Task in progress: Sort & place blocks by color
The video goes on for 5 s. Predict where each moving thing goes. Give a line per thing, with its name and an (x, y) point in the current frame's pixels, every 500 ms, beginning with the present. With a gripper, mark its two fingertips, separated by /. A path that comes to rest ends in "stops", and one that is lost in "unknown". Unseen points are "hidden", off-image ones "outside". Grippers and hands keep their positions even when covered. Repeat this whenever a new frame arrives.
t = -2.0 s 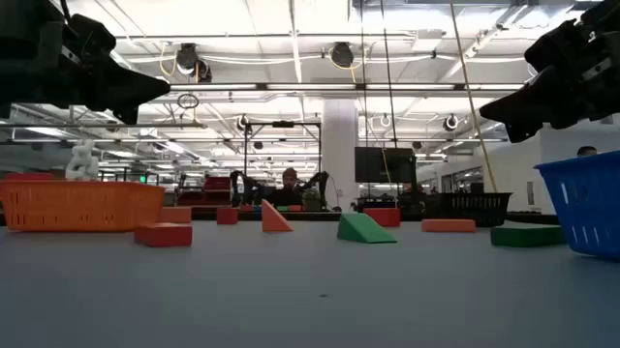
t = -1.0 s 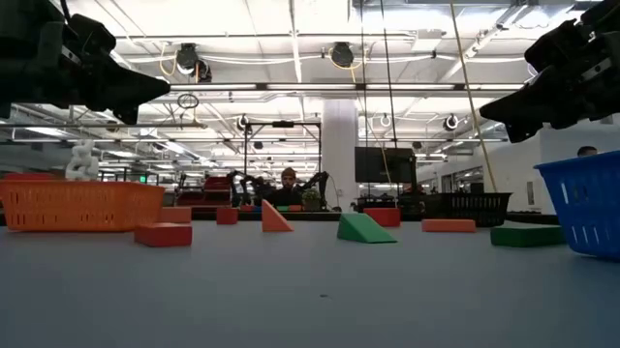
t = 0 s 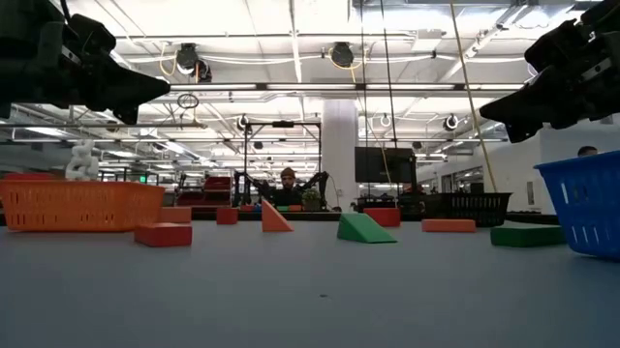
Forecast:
orange rectangular block: (174, 216) (174, 216) (174, 216) (174, 216) (174, 216) (174, 216) (174, 216) (174, 216) (180, 207) (207, 166) (263, 112)
robot's left gripper: (171, 89)/(169, 87) (171, 88)/(169, 87) (171, 87)/(170, 85) (172, 61)/(170, 59) (172, 50)/(171, 48) (182, 87)/(187, 81) (176, 154)/(194, 155) (163, 194)/(182, 199) (169, 219)/(185, 224) (181, 191)/(189, 192) (277, 109)/(282, 102)
robot's right gripper: (489, 127)/(489, 127) (488, 127)/(488, 127) (487, 124)/(487, 124) (485, 114)/(485, 114) (481, 100)/(481, 100) (479, 96)/(479, 96) (474, 101)/(474, 101) (475, 101)/(474, 102) (478, 115)/(477, 116) (478, 114)/(477, 115) (474, 111)/(473, 112)

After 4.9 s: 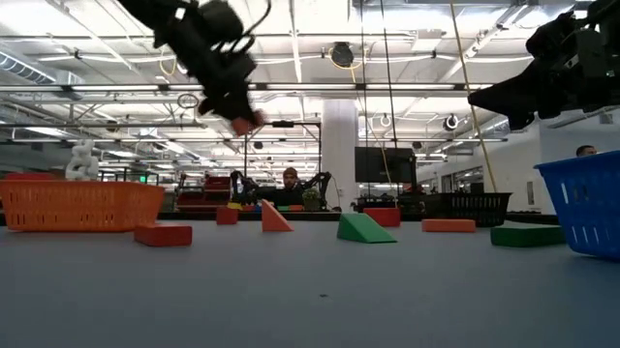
orange rectangular block: (247, 123) (329, 68) (351, 85) (377, 77) (386, 72) (390, 76) (390, 80) (386, 95) (380, 106) (386, 93) (386, 98)
robot's left gripper: (255, 127)/(261, 122) (336, 76)/(340, 66) (357, 91)/(363, 81) (385, 79)/(388, 67) (393, 77)/(397, 65) (393, 81)/(397, 69) (392, 85)/(396, 73) (380, 113)/(386, 104) (385, 101)/(390, 90) (391, 92)/(394, 82) (388, 100)/(392, 89)
robot's right gripper: (474, 111)/(473, 112) (471, 94)/(471, 95) (470, 95)/(469, 96) (457, 67)/(453, 86) (407, 59)/(407, 79) (386, 56)/(387, 77) (386, 56)/(387, 77) (388, 55)/(386, 77) (390, 78)/(389, 97) (382, 69)/(381, 91) (380, 70)/(379, 89)

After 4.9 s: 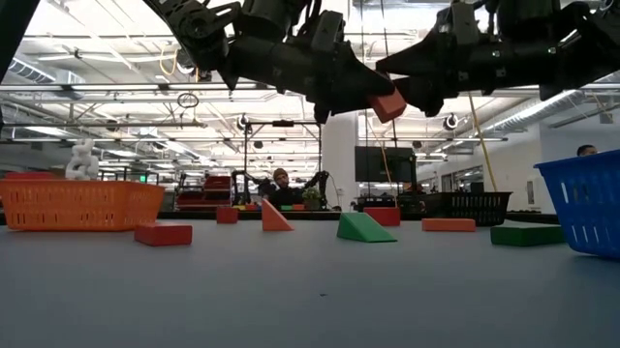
orange rectangular block: (386, 98) (386, 98) (393, 105) (401, 112) (409, 120) (435, 159) (455, 190) hidden hidden hidden (421, 213)
black plastic basket: (466, 210) (466, 210) (466, 210) (466, 210) (466, 210) (466, 210) (465, 210) (461, 210) (460, 210) (451, 204) (439, 197)
robot's left gripper: (388, 99)/(392, 89) (388, 99)/(392, 89) (388, 99)/(392, 89) (379, 111)/(383, 102) (320, 117)/(327, 110) (318, 141)/(328, 136) (319, 139)/(329, 135) (326, 130)/(337, 124) (314, 141)/(325, 138) stops
robot's right gripper: (380, 70)/(379, 90) (381, 74)/(379, 83) (379, 79)/(378, 92) (378, 85)/(377, 92) (408, 106)/(413, 106) (447, 141)/(455, 139) (439, 139)/(461, 137) (398, 146)/(416, 152) (374, 182)/(392, 181) (378, 196)/(398, 197) (377, 217)/(394, 216)

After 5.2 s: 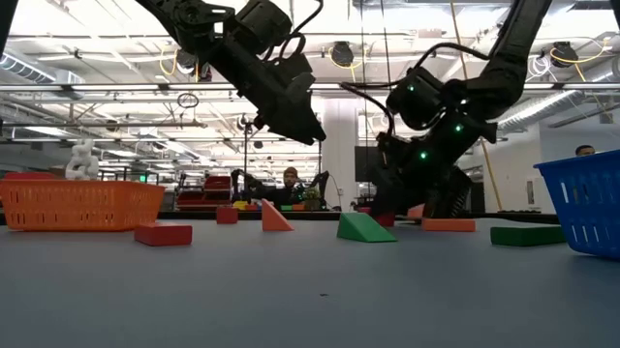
red rectangular block: (376, 217) (369, 200) (383, 142) hidden hidden hidden hidden hidden hidden hidden hidden
robot's left gripper: (314, 142)/(325, 138) (313, 142)/(324, 139) (314, 142)/(326, 137) (331, 130)/(342, 120) (342, 109)/(356, 92) (347, 100)/(361, 82) (345, 104)/(358, 90) (331, 125)/(344, 115) stops
robot's right gripper: (378, 212)/(390, 212) (377, 202)/(385, 202) (380, 130)/(382, 135) (509, 59)/(489, 77) outside/(612, 104) outside/(582, 139) (421, 61)/(428, 60) (403, 150)/(414, 146) (420, 173)/(430, 167) (436, 191)/(449, 187) (435, 188)/(450, 189)

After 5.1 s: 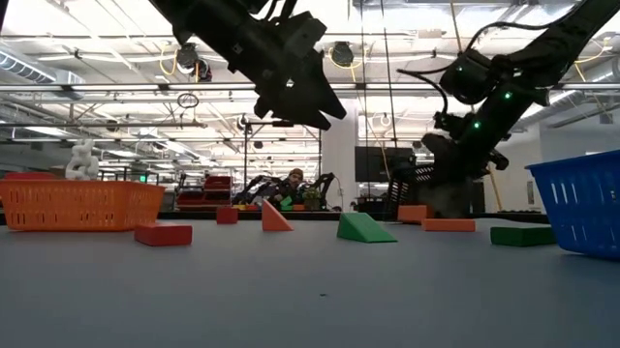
flat orange block: (449, 225) (449, 225) (449, 225) (449, 225) (449, 225) (449, 225) (449, 225) (445, 207) (440, 176) (437, 174) (431, 178)
black plastic basket: (428, 193) (429, 200) (432, 209) stops
robot's right gripper: (433, 184)/(448, 186) (446, 186)/(462, 188) (441, 182)/(455, 190) (434, 156)/(444, 165) (445, 144)/(440, 155) (471, 199)/(464, 201) (464, 225)/(458, 224) (438, 191)/(435, 192) (428, 148)/(431, 148) (443, 177)/(449, 176) (428, 172)/(445, 173)

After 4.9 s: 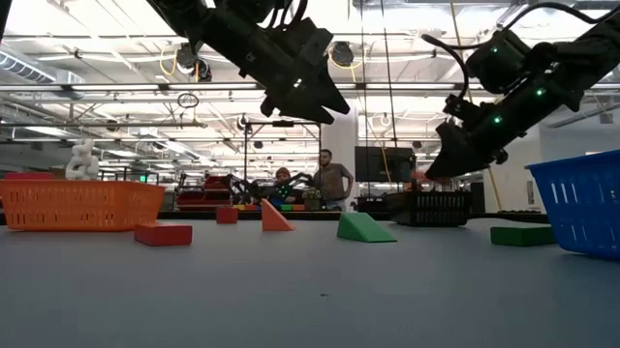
flat green block: (528, 236) (528, 236) (528, 236) (528, 236) (528, 236) (522, 236) (491, 219) (434, 152) (390, 99) (381, 91) (372, 99)
robot's left gripper: (334, 120)/(348, 110) (332, 122)/(347, 113) (356, 91)/(367, 74) (360, 80)/(373, 59) (364, 71)/(378, 48) (365, 66)/(379, 42) (365, 66)/(379, 42) (356, 56)/(374, 39) (356, 80)/(372, 54) (360, 96)/(377, 72) (375, 107)/(379, 102)
robot's right gripper: (431, 173)/(444, 174) (422, 162)/(432, 173) (487, 139)/(452, 161) (566, 177)/(502, 190) (577, 208)/(512, 208) (563, 230)/(524, 229) (528, 226)/(511, 224) (424, 136)/(418, 134) (403, 113)/(404, 107) (390, 95)/(390, 91) (387, 103)/(386, 98)

